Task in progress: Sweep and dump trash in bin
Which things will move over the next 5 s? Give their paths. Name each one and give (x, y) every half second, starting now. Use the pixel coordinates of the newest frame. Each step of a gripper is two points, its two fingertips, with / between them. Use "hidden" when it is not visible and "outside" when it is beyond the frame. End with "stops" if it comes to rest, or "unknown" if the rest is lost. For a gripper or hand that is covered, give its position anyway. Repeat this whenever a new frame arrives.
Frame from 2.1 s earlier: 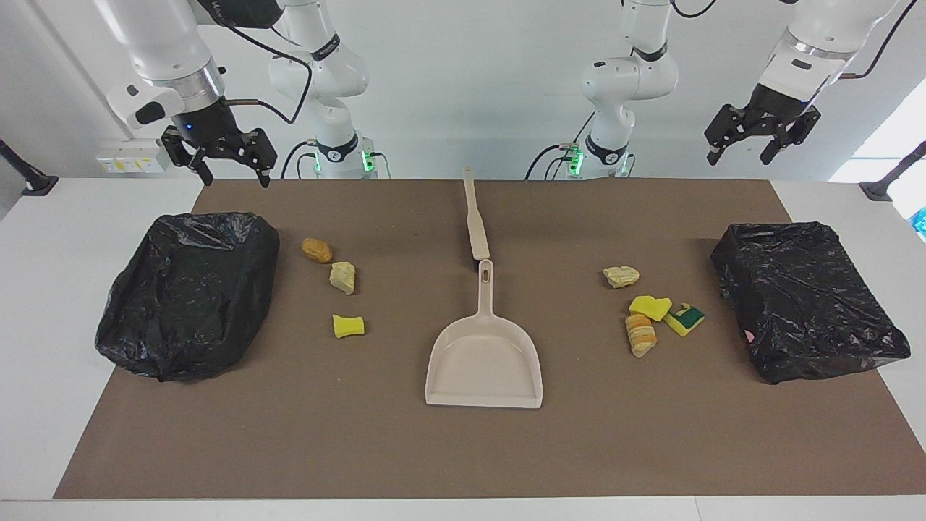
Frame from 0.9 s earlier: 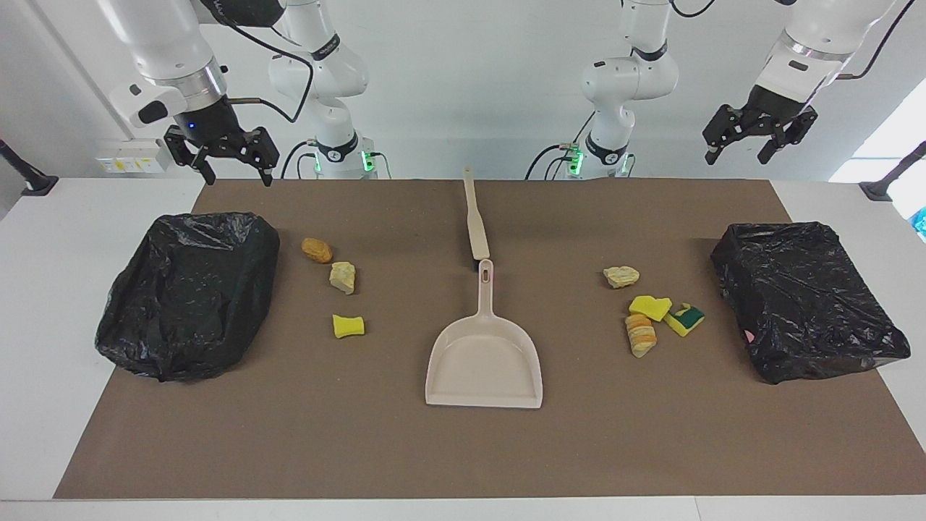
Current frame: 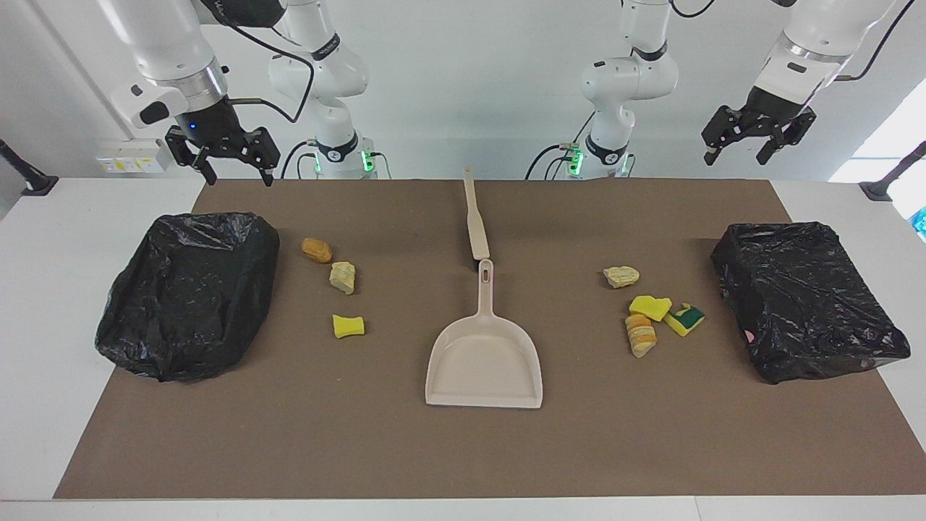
robot's left gripper: (712, 162)/(761, 160) (705, 164)/(754, 163) (679, 170)/(727, 171) (653, 170)/(701, 172) (575, 181)/(619, 182) (504, 184)/(545, 186) (463, 205)/(499, 207) (460, 198)/(494, 200) (457, 198)/(490, 200) (468, 198)/(494, 199) (479, 199)/(488, 199)
robot's right gripper: (215, 181)/(268, 183) (217, 181)/(270, 182) (219, 181)/(272, 183) (240, 198)/(291, 198) (286, 238)/(335, 232) (328, 275)/(374, 267) (365, 286)/(411, 281) stops

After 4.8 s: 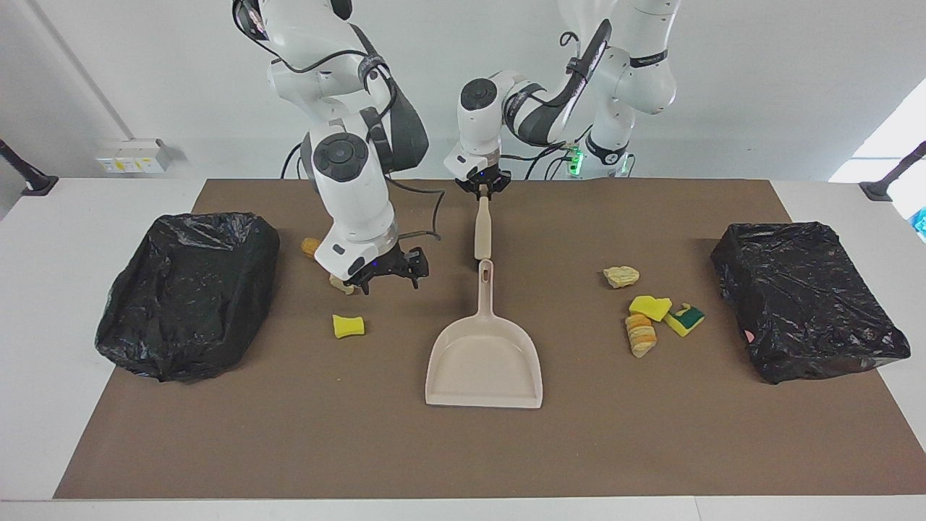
beige dustpan: (485, 352) (485, 352) (485, 352) (485, 352) (485, 352) (485, 352) (490, 352) (478, 345) (472, 326) (455, 310) (453, 305)
beige hand brush: (483, 226) (499, 227) (579, 227) (686, 248) (704, 278) (699, 283) (654, 276) (672, 277) (692, 281) (680, 286) (638, 285)
yellow sponge piece: (650, 307) (650, 307) (650, 307) (650, 307) (650, 307) (654, 308) (620, 307) (622, 314) (624, 316) (624, 316) (603, 310)
yellow and green sponge piece: (684, 318) (684, 318) (684, 318) (684, 318) (684, 318) (684, 320) (647, 316) (658, 320) (658, 333) (657, 336) (632, 334)
orange striped bread piece: (639, 334) (639, 334) (639, 334) (639, 334) (639, 334) (639, 334) (629, 337) (624, 341) (624, 342) (624, 342) (608, 343)
robot's left gripper: (478, 199)/(487, 199) (492, 199)/(502, 199) (564, 192)/(575, 191) (661, 217)/(671, 214) (685, 245)/(695, 243) (680, 251)/(691, 250) (632, 245)/(642, 243) (639, 245)/(649, 242) (670, 249)/(680, 246) (659, 256)/(668, 254) (618, 254)/(628, 252)
robot's right gripper: (369, 291)/(414, 286) (370, 291)/(414, 285) (413, 290)/(458, 287) (469, 293)/(510, 290) (465, 298)/(503, 296) (472, 299)/(496, 297) (480, 293)/(493, 292) (452, 286)/(466, 283) (414, 287)/(424, 277) (398, 295)/(401, 282) (392, 305)/(393, 292)

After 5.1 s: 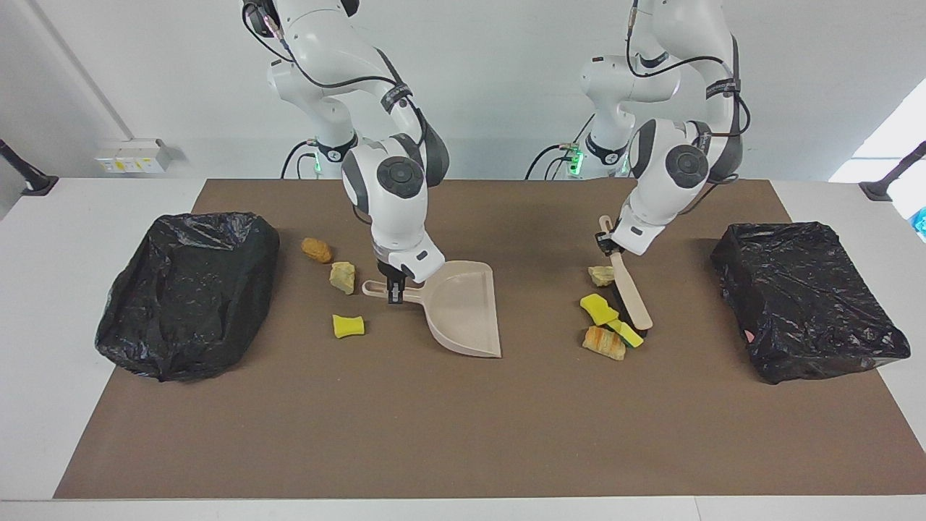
beige hand brush: (627, 285) (571, 276) (557, 260) (615, 285) (616, 316) (604, 321) (569, 307) (530, 275) (553, 257) (595, 264) (602, 257)
yellow sponge piece: (598, 308) (551, 297) (536, 295) (534, 295) (534, 295) (534, 295) (529, 291) (510, 275) (518, 272) stops
yellow and green sponge piece: (625, 333) (577, 332) (564, 330) (564, 329) (564, 329) (561, 329) (542, 326) (508, 311) (501, 308) stops
orange striped bread piece: (603, 343) (567, 351) (561, 352) (561, 352) (561, 352) (561, 352) (552, 349) (525, 332) stops
robot's left gripper: (607, 254)/(617, 252) (550, 247)/(560, 245) (523, 231)/(533, 229) (597, 247)/(607, 244) (589, 284)/(599, 281) (581, 287)/(591, 285) (546, 275)/(556, 273) (509, 243)/(519, 242) (529, 215)/(540, 214) (586, 231)/(597, 229) (589, 220)/(599, 219)

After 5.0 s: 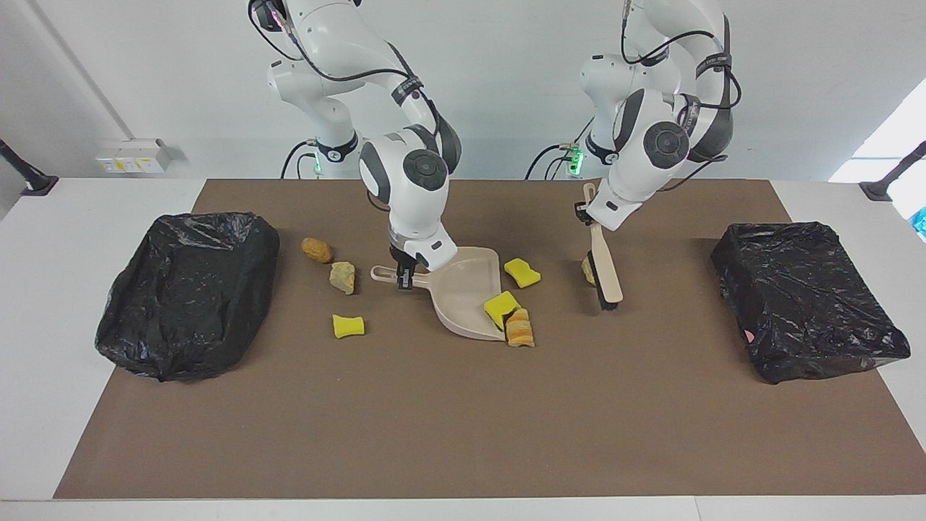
beige hand brush: (602, 258) (608, 242) (586, 255) (557, 256) (610, 252) (557, 249) (514, 243) (545, 272) (548, 276) (528, 282) (493, 265)
yellow sponge piece: (521, 272) (521, 272) (521, 272) (521, 272) (521, 272) (508, 273) (466, 271) (466, 271) (466, 271) (466, 271) (452, 275)
yellow and green sponge piece: (501, 308) (501, 308) (501, 308) (501, 308) (501, 308) (501, 308) (470, 316) stops
orange striped bread piece: (519, 329) (519, 329) (519, 329) (519, 329) (519, 329) (519, 329) (519, 329) (519, 329) (519, 329) (518, 330) (503, 320)
pale yellow food chunk: (595, 271) (599, 271) (585, 282) (577, 285) (576, 285) (538, 290) (515, 294) (515, 292) (515, 292) (503, 290) (472, 292)
robot's left gripper: (588, 221)/(599, 220) (588, 209)/(598, 206) (557, 228)/(566, 225) (517, 223)/(527, 221) (586, 221)/(595, 218) (547, 221)/(556, 219) (491, 211)/(501, 210) (519, 239)/(528, 236) (525, 245)/(534, 243) (510, 252)/(519, 251) (473, 235)/(484, 235)

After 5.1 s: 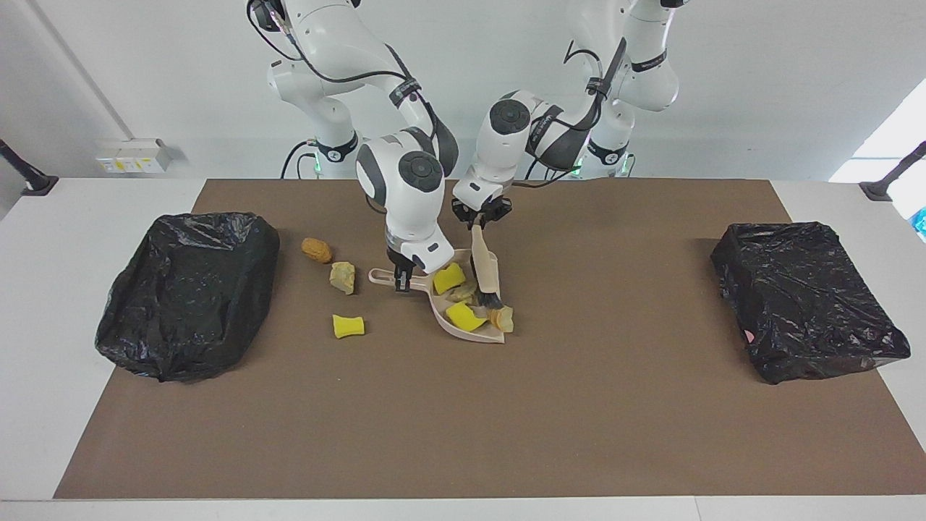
beige dustpan: (459, 292) (459, 292) (459, 292) (459, 292) (459, 292) (459, 292) (459, 292) (459, 292) (459, 292) (457, 293) (427, 291)
beige hand brush: (485, 260) (538, 256) (557, 300) (530, 286) (513, 264) (539, 251) (544, 207) (523, 208) (519, 214) (515, 219) (512, 219)
yellow sponge piece: (449, 276) (450, 276) (450, 276) (450, 276) (450, 276) (450, 276) (450, 276) (450, 276) (450, 276) (448, 277) (420, 274)
yellow and green sponge piece: (464, 316) (466, 316) (466, 316) (466, 316) (462, 317) (462, 317) (462, 317) (462, 317) (462, 317) (460, 318) (430, 316)
orange striped bread piece: (499, 317) (519, 317) (519, 317) (504, 307) (487, 302) (488, 301) (488, 301) (488, 301) (488, 301) (486, 302) (459, 299)
pale yellow food chunk: (464, 292) (469, 291) (469, 291) (469, 291) (464, 291) (464, 291) (464, 291) (464, 291) (464, 291) (463, 292) (436, 289)
robot's left gripper: (470, 227)/(480, 227) (518, 219)/(528, 219) (536, 266)/(546, 265) (519, 254)/(530, 253) (495, 228)/(505, 227) (535, 213)/(546, 212) (536, 170)/(547, 171) (505, 183)/(514, 183) (503, 191)/(513, 190) (502, 192)/(512, 191) (494, 193)/(522, 191)

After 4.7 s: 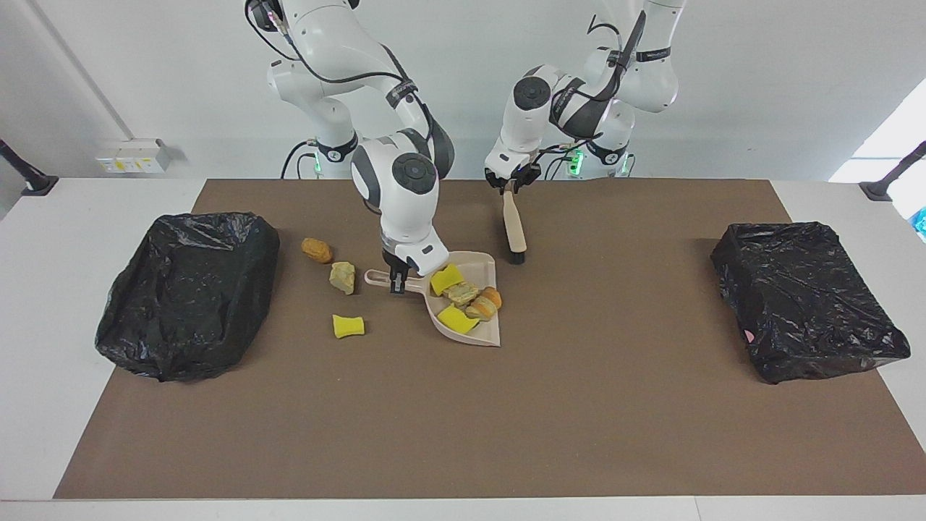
beige dustpan: (454, 295) (411, 288) (355, 279) (292, 270) (234, 260) (157, 252) (95, 248) (69, 244) (83, 248) (83, 235) (87, 224)
yellow sponge piece: (446, 279) (405, 271) (349, 262) (287, 253) (231, 243) (157, 233) (117, 234) (109, 239) (138, 257) (164, 287) (171, 304)
yellow and green sponge piece: (457, 320) (414, 314) (358, 308) (296, 299) (238, 289) (160, 279) (111, 278) (112, 281) (126, 308) (129, 321) (127, 321)
orange striped bread piece: (483, 304) (445, 297) (392, 288) (332, 278) (275, 268) (201, 264) (171, 269) stops
pale yellow food chunk: (462, 294) (421, 286) (367, 277) (306, 267) (249, 256) (175, 249) (151, 264) (164, 285) stops
robot's left gripper: (500, 193)/(513, 192) (495, 196)/(528, 192) (544, 221)/(578, 216) (621, 217)/(661, 216) (684, 197)/(729, 197) (709, 151)/(761, 151) stops
robot's right gripper: (396, 293)/(397, 281) (362, 285)/(365, 273) (286, 279)/(289, 265) (211, 272)/(215, 258) (162, 263)/(165, 249) (64, 241)/(71, 228) outside/(3, 214) outside outside outside/(7, 171) outside

